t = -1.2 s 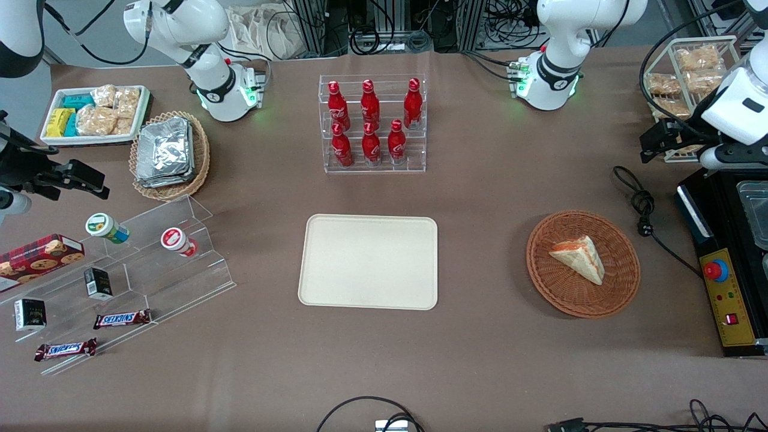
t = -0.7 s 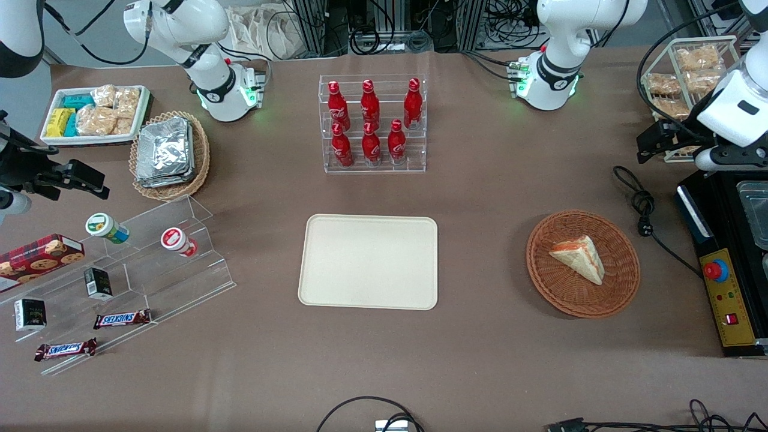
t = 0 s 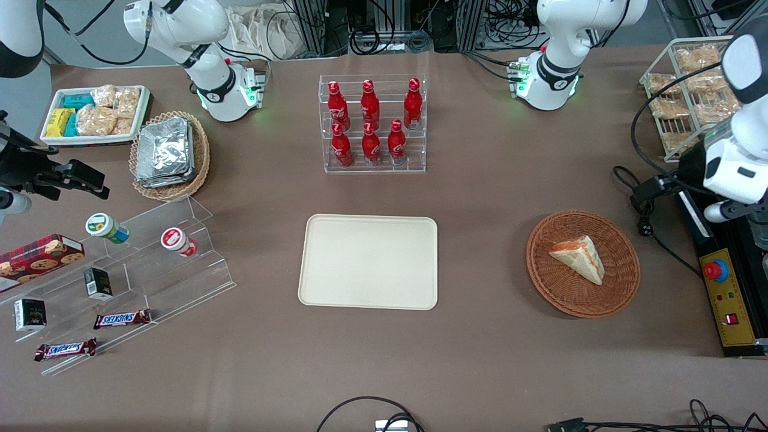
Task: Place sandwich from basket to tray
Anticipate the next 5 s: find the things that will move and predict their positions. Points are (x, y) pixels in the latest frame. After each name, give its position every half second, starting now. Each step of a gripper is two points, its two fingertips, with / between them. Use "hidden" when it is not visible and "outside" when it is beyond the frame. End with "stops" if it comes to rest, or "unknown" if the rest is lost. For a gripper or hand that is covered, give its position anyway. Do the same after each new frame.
triangular sandwich: (580, 258) (580, 258) (580, 258) (580, 258) (580, 260) (585, 263) (586, 248) (587, 233) (539, 221) (474, 226) (424, 249)
gripper: (633, 201)/(671, 189) (598, 234)/(624, 214) (584, 253)/(604, 230) (575, 260)/(594, 237) (572, 261)/(582, 247) (582, 258)/(586, 252) (596, 237)/(600, 232) (586, 214)/(593, 211) (540, 200)/(548, 199) (468, 203)/(475, 203) (423, 229)/(429, 229)

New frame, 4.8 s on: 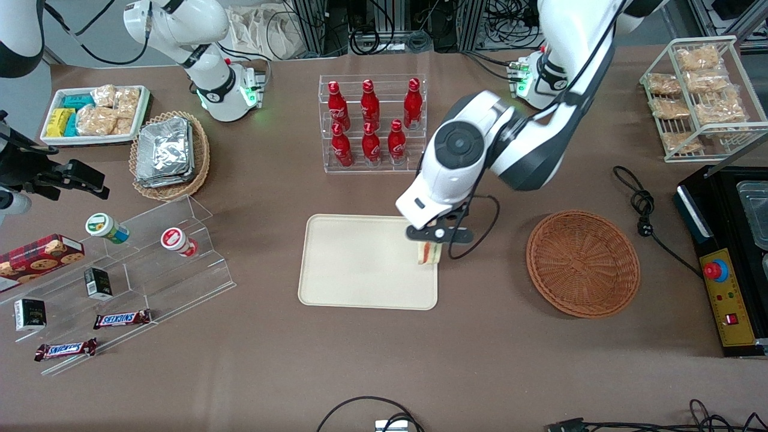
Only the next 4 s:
triangular sandwich: (427, 242) (418, 262) stops
gripper: (429, 219)/(436, 219) (419, 245)/(425, 245) (417, 251)/(423, 252) (402, 254)/(429, 255) (406, 260)/(442, 257) (478, 244)/(521, 238) (572, 225)/(618, 221) (600, 207)/(647, 204) (602, 205)/(650, 206)

